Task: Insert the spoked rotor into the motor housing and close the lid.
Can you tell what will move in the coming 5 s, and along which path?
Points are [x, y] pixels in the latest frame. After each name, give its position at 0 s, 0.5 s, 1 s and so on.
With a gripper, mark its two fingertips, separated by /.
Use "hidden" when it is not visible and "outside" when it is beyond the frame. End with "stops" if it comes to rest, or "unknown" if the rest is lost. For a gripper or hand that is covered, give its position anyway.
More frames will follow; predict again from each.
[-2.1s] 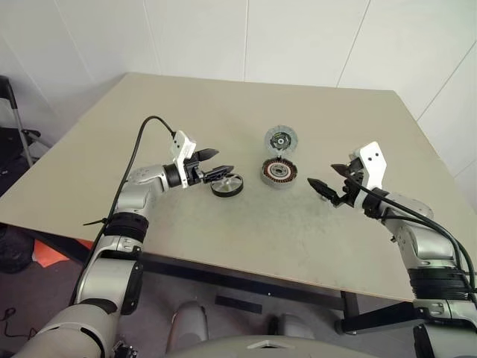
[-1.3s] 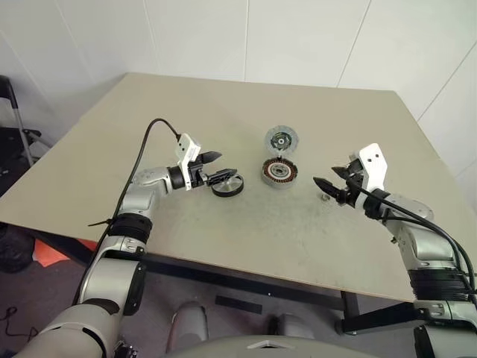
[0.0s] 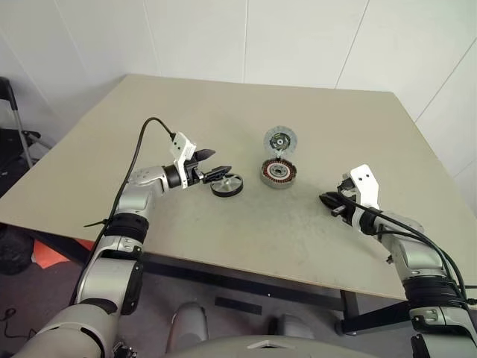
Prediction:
small metal gear: [324, 198] [310, 174] [278, 165] [278, 170] [278, 170] [278, 170] [278, 170] [278, 170] [279, 171] [285, 173] [293, 175]
spoked rotor: [227, 185] [225, 186] [227, 185] [227, 185] [227, 185] [227, 185] [227, 185] [227, 185] [227, 185] [233, 187] [241, 188]
motor housing with copper coils: [279, 173] [277, 173] [279, 173] [279, 173] [279, 173] [279, 173] [279, 173] [279, 173] [280, 174] [285, 176] [293, 178]
round gray motor lid: [280, 141] [278, 141] [280, 140] [280, 140] [280, 140] [280, 140] [280, 140] [280, 140] [281, 141] [288, 143] [296, 145]
left gripper: [216, 151]/[232, 167] [217, 151]/[233, 167] [215, 151]/[231, 166] [211, 151]/[227, 166] [209, 150]/[227, 165] [208, 150]/[226, 165] [207, 149]/[225, 165] [200, 163]/[217, 175] [196, 185]/[212, 183] [211, 190]/[224, 177] [226, 192]/[235, 178]
right gripper: [326, 193]/[319, 196] [312, 169]/[306, 172] [280, 160]/[274, 163] [280, 164]/[274, 168] [282, 159]/[272, 166] [285, 151]/[276, 156] [285, 146]/[279, 150] [292, 141]/[288, 143] [299, 144]/[294, 146] stops

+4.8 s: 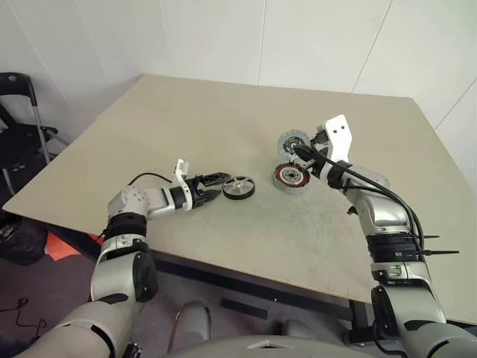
spoked rotor: [238, 188] [244, 189] [253, 185] [267, 174] [283, 165] [288, 164] [290, 165] [285, 166] stops
left gripper: [221, 192]/[231, 176] [234, 192]/[240, 182] [245, 188]/[251, 182] [260, 179]/[265, 172] [276, 172]/[281, 165] [282, 171]/[287, 164] [285, 170]/[290, 163] [282, 172]/[289, 162] [274, 180]/[279, 170] [261, 186]/[266, 178] [247, 182]/[252, 174]
right gripper: [297, 145]/[293, 148] [297, 146]/[293, 148] [312, 145]/[308, 147] [346, 144]/[341, 147] [359, 153]/[354, 156] [359, 158]/[355, 160] [360, 157]/[355, 159] [359, 155]/[354, 158] [341, 149]/[337, 151] [316, 145]/[311, 147] [304, 153]/[299, 156]

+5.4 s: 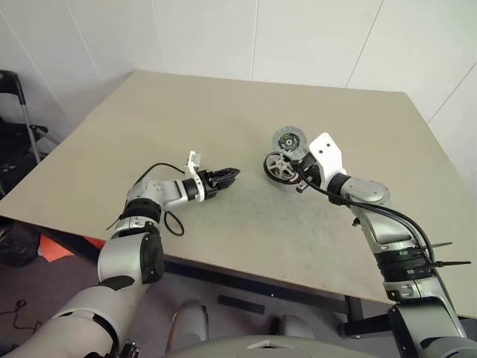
spoked rotor: [281, 167] [281, 167] [281, 167] [281, 167] [280, 167] [287, 166] [292, 157] [291, 159] [289, 165] stops
left gripper: [236, 179]/[241, 171] [232, 178]/[237, 170] [229, 179]/[235, 171] [227, 179]/[233, 171] [225, 176]/[229, 169] [222, 175]/[228, 167] [224, 175]/[229, 168] stops
right gripper: [295, 160]/[289, 163] [296, 162]/[287, 168] [294, 165]/[284, 172] [292, 166]/[283, 172] [291, 166]/[282, 172] [293, 168]/[288, 173] [298, 161]/[294, 166] [298, 161]/[294, 165] [295, 164]/[292, 170] stops

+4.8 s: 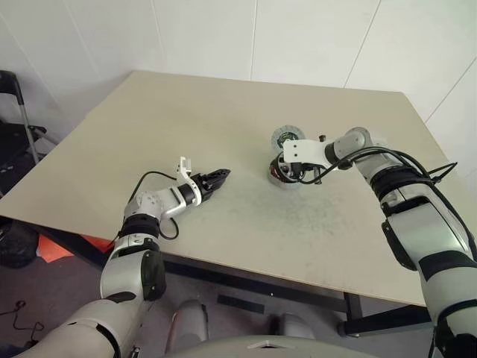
spoked rotor: [290, 166] [284, 170] [283, 169] [281, 170] [281, 171] [281, 170] stops
left gripper: [226, 177]/[231, 171] [224, 177]/[230, 171] [223, 177]/[228, 171] [222, 178]/[227, 171] [221, 178]/[226, 172] [221, 175]/[225, 169] stops
right gripper: [294, 166]/[291, 172] [296, 162]/[292, 173] [295, 149]/[292, 158] [289, 154]/[283, 161] [285, 160]/[279, 166] [285, 166]/[280, 172] [285, 170]/[282, 176] [284, 169]/[281, 176] [283, 172]/[280, 181] [285, 166]/[278, 180] [287, 162]/[277, 180]

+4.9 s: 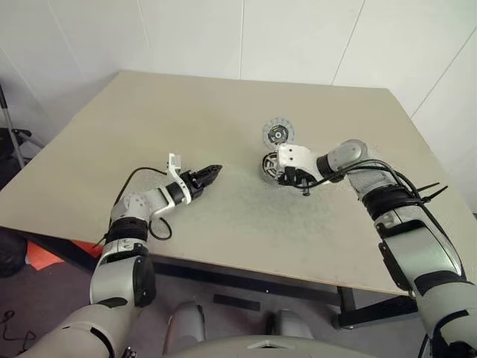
spoked rotor: [278, 165] [285, 175] [276, 177] [271, 177] [274, 178] [271, 177] stops
motor housing with copper coils: [277, 169] [284, 180] [276, 181] [271, 180] [274, 181] [270, 180] stops
round gray motor lid: [278, 133] [300, 158] hidden hidden [312, 169] [308, 168] [300, 165] [290, 163] [280, 167] [276, 169] [275, 170]
left gripper: [218, 172]/[222, 166] [221, 175]/[225, 169] [216, 177]/[221, 172] [216, 178]/[221, 173] [220, 178]/[224, 173] [229, 179]/[234, 173] [229, 176]/[234, 171] [224, 172]/[230, 166] [219, 162]/[224, 156] stops
right gripper: [286, 162]/[277, 179] [291, 161]/[277, 185] [264, 167]/[260, 179] [256, 167]/[250, 175] [265, 109]/[260, 112] [330, 147]/[325, 151] [315, 159]/[310, 165] [298, 156]/[293, 161] [287, 166]/[283, 170] [282, 164]/[277, 169] [277, 158]/[274, 163]

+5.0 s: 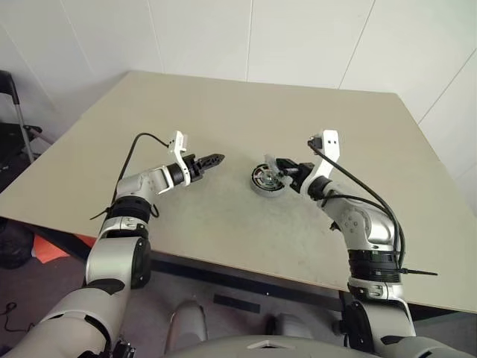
round gray motor lid: [275, 170] [270, 179] [270, 178] [271, 178] [270, 178] [271, 175] [270, 177] [270, 177] [271, 179] stops
left gripper: [220, 162]/[225, 156] [216, 160]/[221, 154] [222, 163]/[227, 157] [224, 164]/[229, 158] [222, 164]/[227, 158] [221, 164]/[227, 158] [221, 164]/[226, 158] [220, 163]/[225, 157] [221, 165]/[226, 159] [232, 167]/[237, 161] [256, 170]/[262, 164]
right gripper: [277, 158]/[274, 163] [270, 173]/[265, 175] [277, 159]/[268, 163] [277, 166]/[256, 177] [276, 166]/[259, 176] [277, 163]/[259, 172] [275, 164]/[258, 175] [275, 165]/[258, 175] [276, 165]/[259, 176] [278, 167]/[261, 177] [279, 167]/[262, 177]

